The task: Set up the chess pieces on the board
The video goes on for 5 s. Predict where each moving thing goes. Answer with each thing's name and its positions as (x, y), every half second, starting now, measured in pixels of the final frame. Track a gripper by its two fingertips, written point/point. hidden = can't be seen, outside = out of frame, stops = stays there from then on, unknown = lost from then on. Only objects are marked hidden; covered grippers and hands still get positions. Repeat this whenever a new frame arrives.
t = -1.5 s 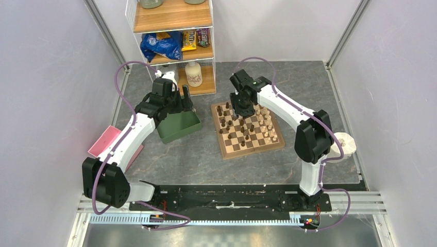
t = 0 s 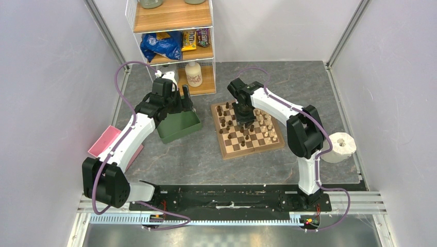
dark chess piece: (242, 129) (237, 122) (232, 114) (226, 109) (224, 112) (223, 114) (222, 115) stops
robot's right gripper: (241, 128)/(245, 127) (243, 128)/(243, 128) (235, 111)/(236, 111) (227, 107)/(228, 107) (223, 111)/(223, 111) (222, 113)/(222, 113) stops

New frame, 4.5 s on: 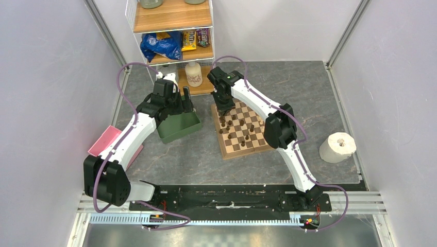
robot's right gripper: (222, 115)/(223, 115) (221, 117)/(222, 116) (221, 117)/(222, 116) (222, 117)/(222, 117) (222, 117)/(222, 117) (222, 116)/(223, 116) (222, 116)/(223, 116) (222, 117)/(223, 116) (221, 117)/(224, 116) (218, 117)/(224, 115) (216, 110)/(229, 106)

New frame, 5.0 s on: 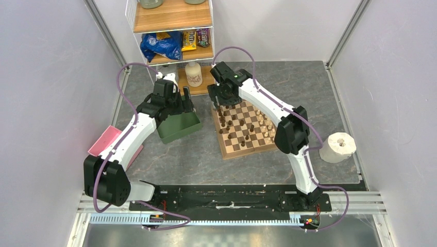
robot's right gripper: (216, 109)/(231, 105) (229, 98)/(247, 98) (230, 99)/(247, 101) (235, 103)/(248, 104) (234, 109)/(243, 109) (232, 110)/(240, 109) (230, 117)/(237, 117) (220, 130)/(225, 128) stops

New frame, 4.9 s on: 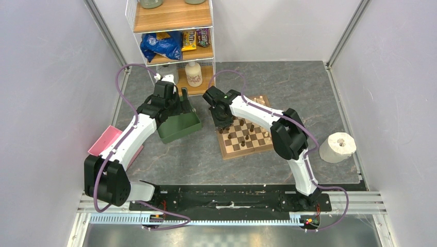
dark chess pawn: (221, 131) (222, 131) (229, 110) (228, 109) (228, 113) (228, 116) stops
robot's right gripper: (219, 130)/(223, 129) (221, 130)/(221, 130) (227, 106)/(227, 106) (229, 107)/(229, 107) (229, 111)/(229, 111) (230, 116)/(230, 116) (227, 116)/(232, 115) (227, 97)/(233, 97) (225, 101)/(230, 101) stops

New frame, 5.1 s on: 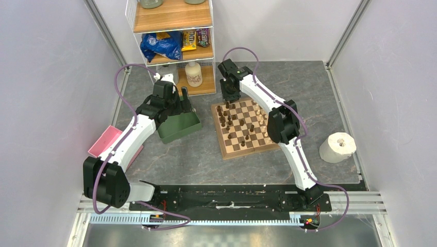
dark chess piece: (227, 105) (227, 105) (230, 110) (225, 122) (224, 129) stops
robot's right gripper: (225, 103)/(230, 102) (227, 103)/(228, 103) (230, 107)/(231, 106) (220, 123)/(221, 123) (224, 127)/(225, 127) stops

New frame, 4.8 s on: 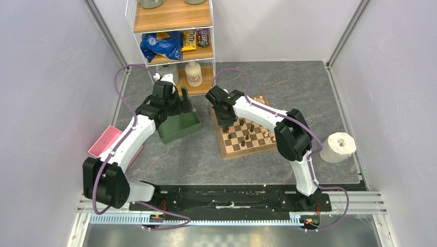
robot's right gripper: (225, 127)/(226, 126) (228, 125)/(229, 125) (225, 128)/(226, 128) (225, 128)/(226, 128) (225, 127)/(226, 127) (225, 127)/(226, 127) (225, 127)/(227, 126) (224, 129)/(229, 128) (221, 129)/(230, 127) (229, 116)/(238, 115) (244, 120)/(251, 121)

